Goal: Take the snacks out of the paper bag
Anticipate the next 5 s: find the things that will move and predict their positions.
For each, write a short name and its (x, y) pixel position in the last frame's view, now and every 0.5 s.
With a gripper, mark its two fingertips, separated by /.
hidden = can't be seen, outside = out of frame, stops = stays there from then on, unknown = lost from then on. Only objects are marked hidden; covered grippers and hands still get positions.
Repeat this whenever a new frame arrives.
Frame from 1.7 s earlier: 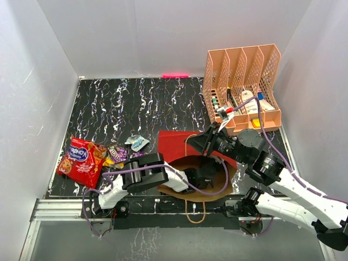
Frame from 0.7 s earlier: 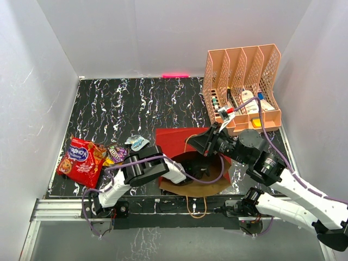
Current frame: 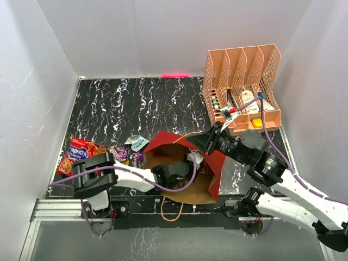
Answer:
red paper bag: (184, 168) (181, 166) (180, 164) (194, 161) (206, 163) (208, 169) (210, 171) stops
yellow M&M's packet: hidden hidden (197, 168) (198, 155) (182, 144) (163, 140) (153, 142) (145, 146) (136, 149) (133, 149) (133, 149)
robot's left gripper: (201, 163)/(203, 165) (194, 176)/(196, 179) (196, 168)/(198, 171) (197, 156)/(199, 159) (186, 146)/(189, 149) (158, 141)/(162, 143) (144, 137)/(148, 138) (130, 147)/(133, 147) (128, 152)/(133, 152) (146, 132)/(156, 132) (190, 158)/(198, 167)
robot's right gripper: (187, 137)/(187, 137) (186, 137)/(187, 136) (188, 131)/(189, 131) (203, 117)/(204, 117) (193, 135)/(194, 134) (195, 154)/(195, 153) (217, 148)/(217, 148) (216, 148)/(216, 148) stops

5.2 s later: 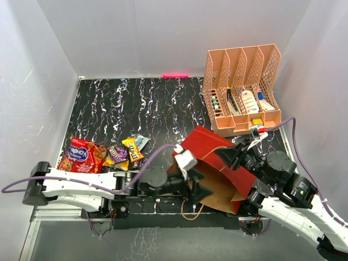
red paper bag: (212, 170) (213, 168) (214, 166) (212, 170) (211, 175) (211, 175) (214, 174) (215, 174) (209, 173) (203, 167) (185, 164)
robot's left gripper: (204, 175)/(213, 189) (208, 176)/(212, 182) (208, 177)/(210, 179) (208, 175)/(210, 178) (207, 167)/(215, 178) (217, 158)/(230, 172) (219, 150)/(230, 166) (234, 159)/(235, 163) (213, 166)/(213, 166) (194, 172)/(194, 173) (178, 167)/(184, 174)
robot's right gripper: (214, 149)/(214, 149) (214, 148)/(215, 148) (211, 148)/(211, 148) (207, 151)/(207, 150) (202, 154)/(203, 154) (208, 153)/(208, 152) (210, 154)/(211, 154) (213, 154)/(213, 154) (190, 151)/(191, 150) (215, 148)/(216, 147) (170, 134)/(170, 133)

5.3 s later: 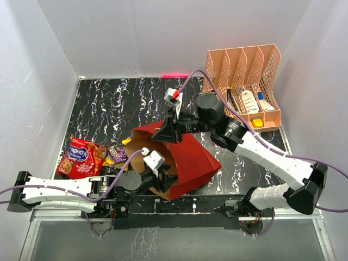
red paper bag: (173, 161) (177, 164) (182, 167) (186, 171) (189, 171) (192, 173) (203, 177) (211, 175) (209, 173) (194, 174) (183, 182)
robot's left gripper: (171, 167)/(179, 175) (186, 181)/(192, 194) (182, 182)/(188, 195) (184, 180)/(188, 190) (190, 186)/(190, 192) (195, 182)/(195, 186) (207, 177)/(206, 184) (213, 172)/(213, 179) (216, 165)/(216, 172) (197, 158)/(199, 166) (191, 163)/(194, 174)
robot's right gripper: (152, 138)/(152, 137) (184, 147)/(184, 147) (187, 158)/(187, 157) (180, 153)/(181, 152) (181, 149)/(181, 149) (186, 161)/(186, 160) (190, 164)/(190, 163) (193, 164)/(193, 163) (195, 157)/(196, 156) (172, 162)/(172, 162) (174, 157)/(174, 157)

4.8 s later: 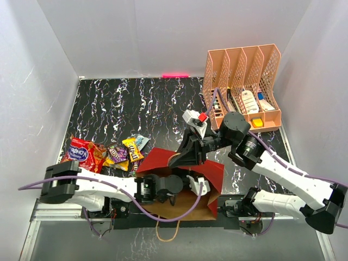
red paper bag: (182, 184) (187, 180) (199, 180) (202, 179) (205, 177) (208, 174) (209, 171) (207, 169) (205, 169) (201, 168) (189, 171)
silver snack packet: hidden (206, 181) hidden hidden hidden hidden hidden hidden (213, 182) (201, 172) (168, 146)
robot's left gripper: (190, 161)/(193, 170) (197, 175)/(198, 186) (209, 168)/(212, 181) (216, 170)/(216, 180) (215, 173)/(213, 185) (221, 169)/(220, 178) (226, 163)/(226, 168) (221, 165)/(221, 165) (213, 177)/(213, 178) (196, 173)/(197, 174) (155, 143)/(155, 144)
robot's right gripper: (169, 165)/(169, 164) (186, 155)/(186, 155) (192, 165)/(192, 164) (194, 169)/(193, 168) (194, 169)/(193, 169) (194, 169)/(193, 169) (194, 169)/(194, 168) (194, 166)/(194, 165) (192, 158)/(192, 157) (190, 144)/(190, 144) (189, 136)/(189, 135)

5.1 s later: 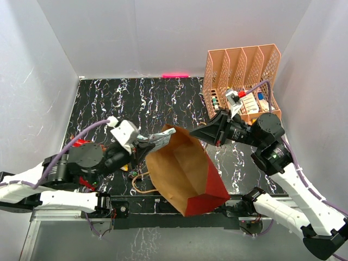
red paper bag: (186, 172) (193, 165) (200, 159) (203, 153) (206, 149) (208, 149) (219, 148) (240, 152) (225, 150) (208, 145) (203, 153)
silver snack packet: (159, 139) (150, 136) (140, 133) hidden hidden (123, 141) stops
robot's left gripper: (156, 143)/(156, 144) (148, 142)/(149, 143) (135, 137)/(136, 137) (140, 152)/(141, 153) (135, 145)/(135, 145) (123, 145)/(124, 145) (114, 151)/(123, 147) (109, 127)/(127, 120) (137, 128)/(150, 125) (147, 129)/(160, 125) (161, 135)/(171, 133)
robot's right gripper: (190, 132)/(190, 131) (203, 125)/(204, 125) (215, 112)/(216, 112) (223, 110)/(223, 110) (221, 108)/(222, 108) (221, 113)/(225, 112) (221, 113)/(235, 109) (224, 114)/(244, 109) (207, 118)/(217, 111) (201, 117)/(209, 114) (202, 115)/(211, 112)

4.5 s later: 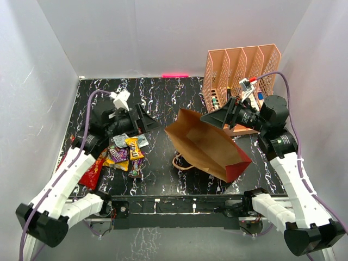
red paper bag: (208, 145) (202, 153) (198, 158) (198, 158) (194, 159) (185, 162) (186, 148) (192, 147) (197, 148) (198, 148) (193, 149)
robot's left gripper: (148, 129)/(161, 125) (161, 135)/(170, 132) (161, 135)/(166, 134) (115, 123)/(135, 119) (90, 124)/(112, 119) (87, 125)/(109, 120) (89, 125)/(110, 119) (91, 124)/(113, 118) (121, 134)/(139, 129) (157, 172)/(165, 167) (162, 155)/(162, 155)
robot's right gripper: (201, 117)/(208, 114) (202, 115)/(211, 112) (198, 124)/(207, 118) (152, 175)/(167, 163) (148, 168)/(151, 165) (147, 135)/(148, 134) (172, 126)/(173, 126) (203, 116)/(203, 116) stops

